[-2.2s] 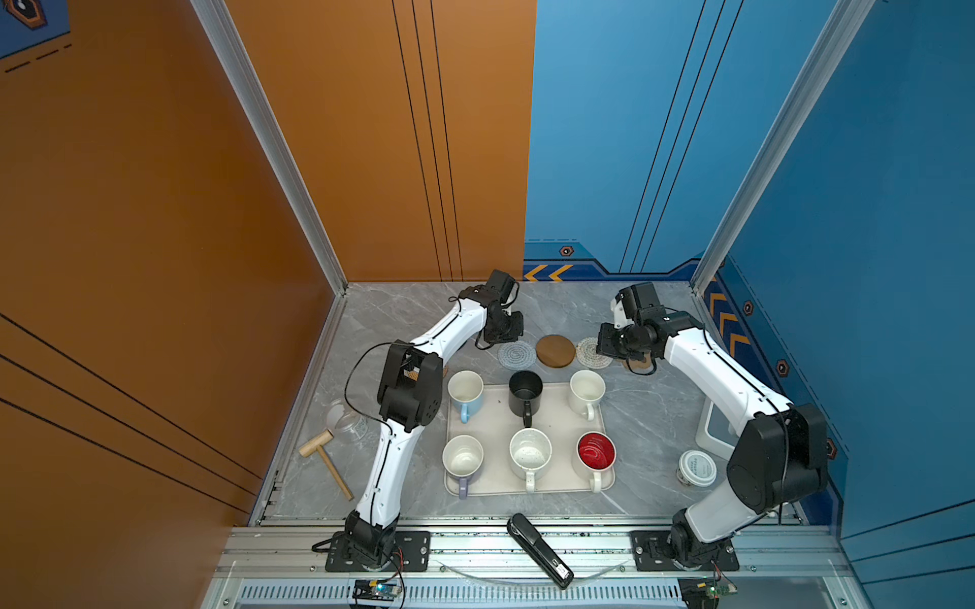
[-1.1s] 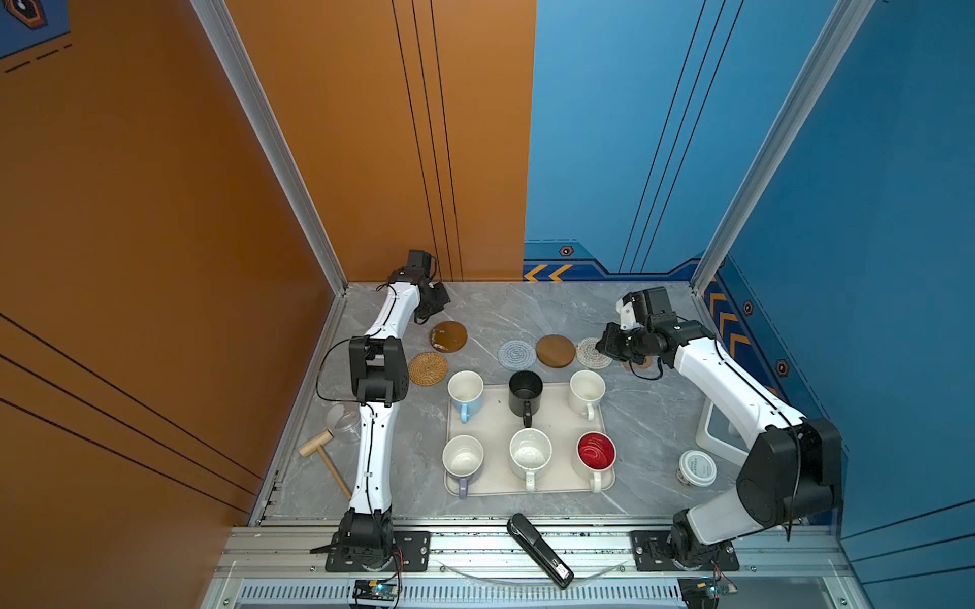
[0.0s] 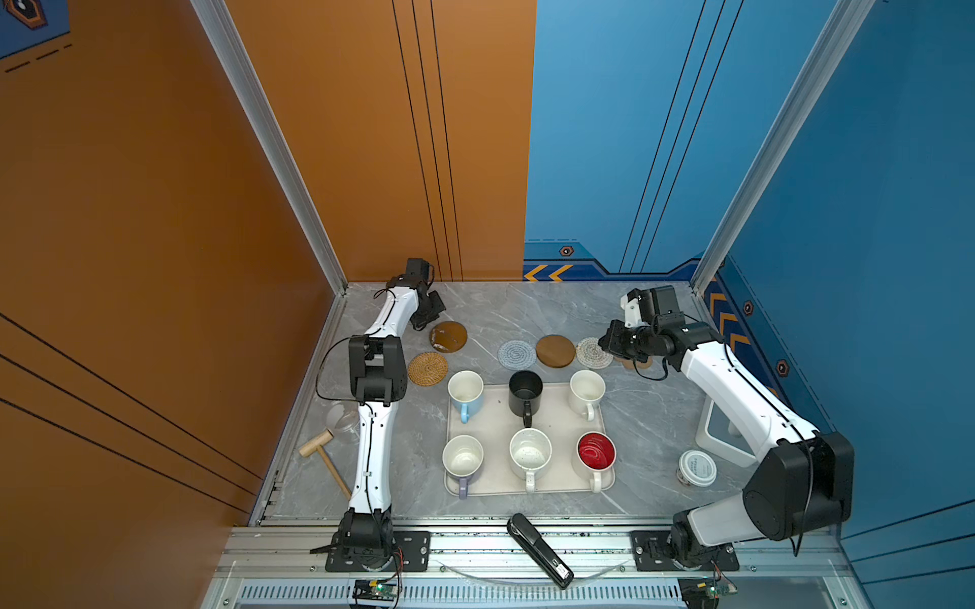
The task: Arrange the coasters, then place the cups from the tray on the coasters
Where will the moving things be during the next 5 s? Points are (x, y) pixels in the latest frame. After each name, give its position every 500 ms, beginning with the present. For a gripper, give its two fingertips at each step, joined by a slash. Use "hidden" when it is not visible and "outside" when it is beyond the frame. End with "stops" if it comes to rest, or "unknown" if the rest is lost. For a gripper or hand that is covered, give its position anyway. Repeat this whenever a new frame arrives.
glossy dark brown coaster: (448, 336) (452, 340) (456, 343) (462, 350) (466, 353) (468, 355) (468, 355) (470, 356) (475, 357) stops
robot's left gripper: (435, 317)/(435, 316) (437, 321)/(438, 321) (450, 326)/(451, 326) (459, 332)/(459, 332) (462, 326)/(462, 326) (440, 349)/(440, 349) (442, 345)/(442, 344) (445, 348)/(445, 348) (455, 349)/(455, 349) stops

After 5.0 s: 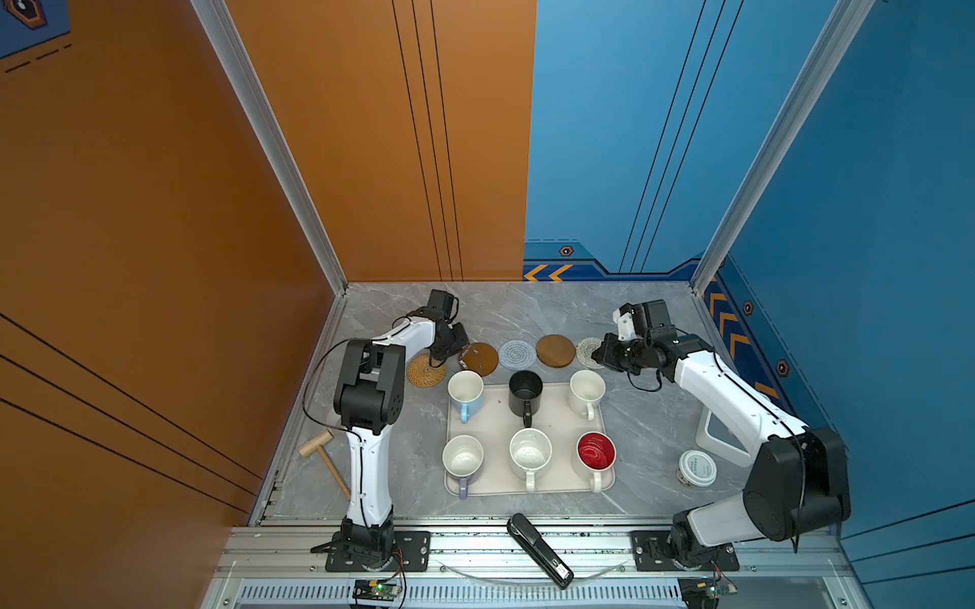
woven tan coaster: (427, 370) (427, 370) (427, 370) (427, 370) (430, 367) (437, 361) (442, 357) stops
robot's left gripper: (462, 348)/(462, 348) (445, 338)/(446, 338) (423, 371)/(423, 371) (422, 371)/(422, 371) (426, 366)/(427, 366) (434, 357)/(434, 357) (441, 353)/(441, 353) (442, 348)/(442, 348) (471, 332)/(471, 332) (493, 352)/(494, 352) (497, 361)/(497, 361)
robot's right gripper: (594, 356)/(594, 356) (594, 357)/(594, 358) (588, 357)/(588, 358) (586, 357)/(586, 357) (584, 359)/(585, 359) (586, 358)/(586, 358) (586, 359)/(586, 359) (587, 359)/(588, 359) (581, 346)/(582, 346) stops

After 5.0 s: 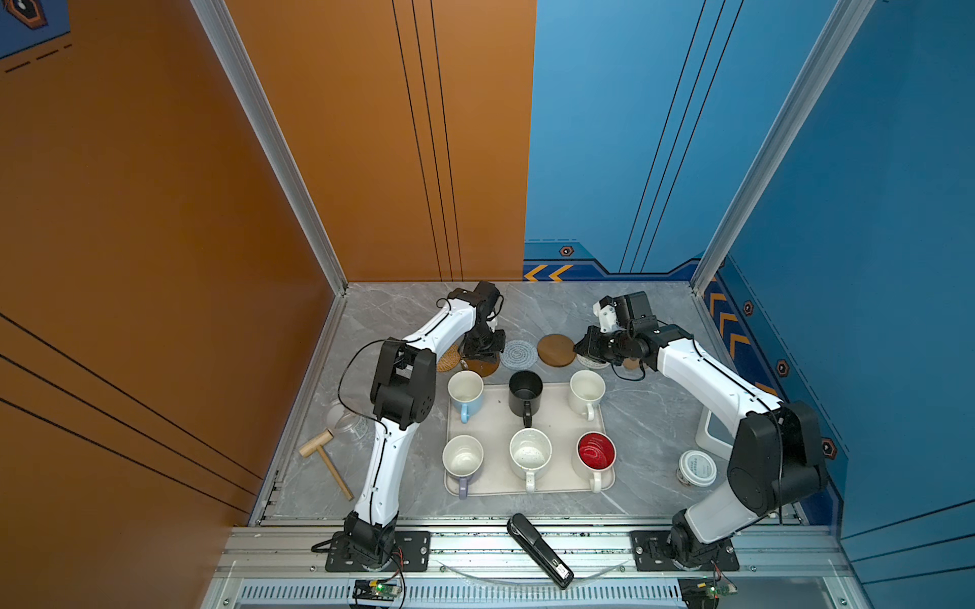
robot's left gripper: (497, 361)/(497, 361) (497, 369)/(497, 369) (498, 370)/(498, 370) (497, 370)/(497, 370) (497, 357)/(498, 357) (514, 339)/(514, 339) (518, 358)/(518, 358) (515, 361)/(515, 361) (515, 337)/(515, 337) (514, 335)/(515, 335) (519, 325)/(519, 325)
robot's right gripper: (575, 349)/(576, 349) (575, 349)/(576, 349) (576, 350)/(576, 350) (576, 352)/(576, 352) (576, 352)/(577, 352) (575, 351)/(575, 351) (576, 351)/(577, 351) (577, 351)/(577, 351) (577, 327)/(578, 327) (569, 312)/(569, 312) (567, 322)/(567, 323)

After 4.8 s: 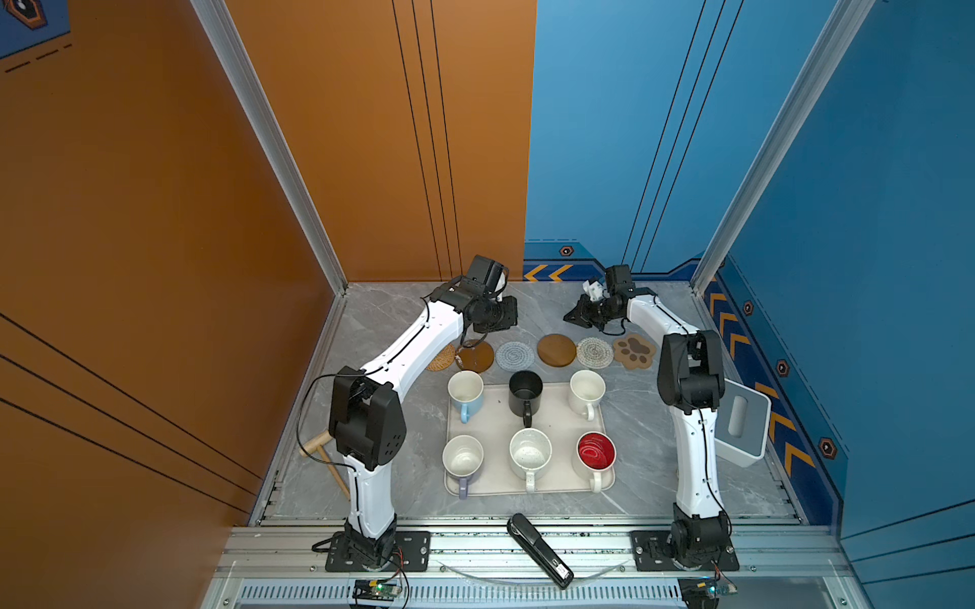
robot's left gripper: (514, 321)/(515, 321) (519, 327)/(519, 327) (517, 327)/(517, 327) (516, 327)/(516, 327) (517, 326)/(517, 326) (515, 327)/(515, 327) (516, 331)/(517, 331) (517, 333)/(518, 333) (507, 329)/(509, 329) (455, 367)/(473, 368) (452, 399)/(474, 401)
robot's right gripper: (566, 318)/(566, 318) (568, 327)/(568, 327) (566, 334)/(566, 335) (562, 338)/(562, 338) (569, 333)/(570, 333) (591, 336)/(592, 337) (596, 348)/(596, 348) (597, 351)/(597, 351) (597, 322)/(597, 322) (574, 315)/(583, 320) (569, 306)/(578, 310)

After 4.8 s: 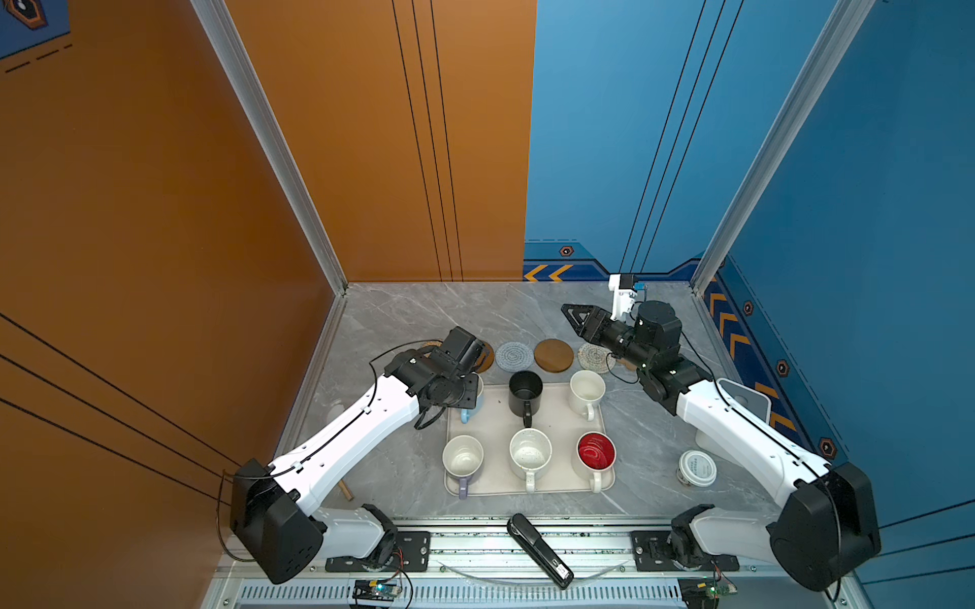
robot's left gripper: (450, 392)/(472, 393) (453, 406)/(473, 408) (459, 411)/(474, 411) (462, 413)/(472, 413) (463, 413)/(468, 412) (462, 397)/(467, 397) (446, 360)/(450, 359) (433, 353)/(438, 352) stops

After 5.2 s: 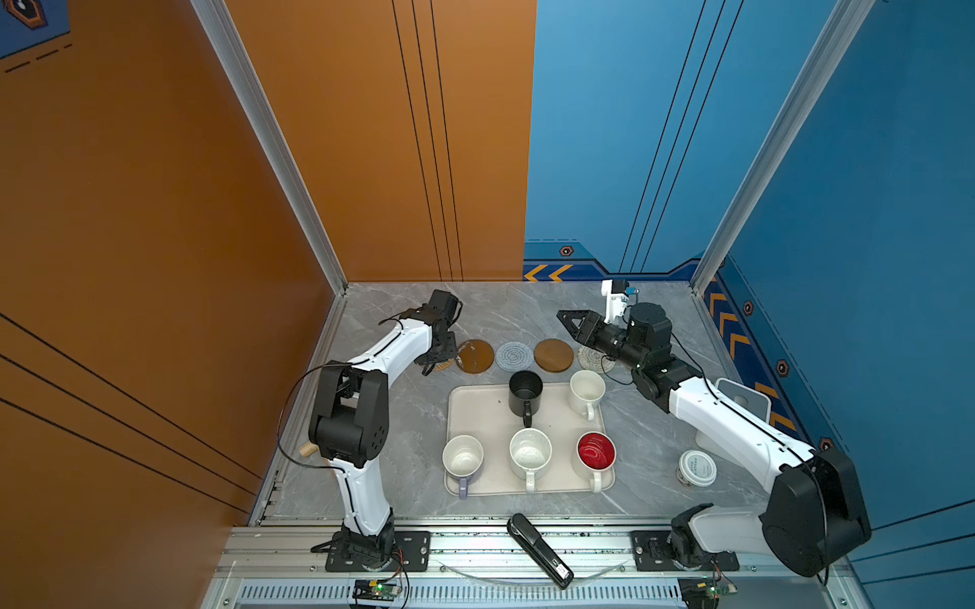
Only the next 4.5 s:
robot's left gripper: (434, 356)/(438, 356) (432, 357)/(441, 355) (428, 357)/(442, 354) (429, 346)/(446, 344) (455, 352)/(473, 352) (470, 369)/(489, 370) (478, 370)/(496, 371) (474, 373)/(493, 374) stops
robot's right gripper: (560, 314)/(566, 317) (559, 314)/(565, 317) (558, 315)/(564, 318) (577, 341)/(587, 343) (600, 386)/(615, 388) (594, 405)/(612, 406) (589, 406)/(607, 407) (590, 407)/(608, 409) (587, 413)/(604, 414) (584, 416)/(598, 417)

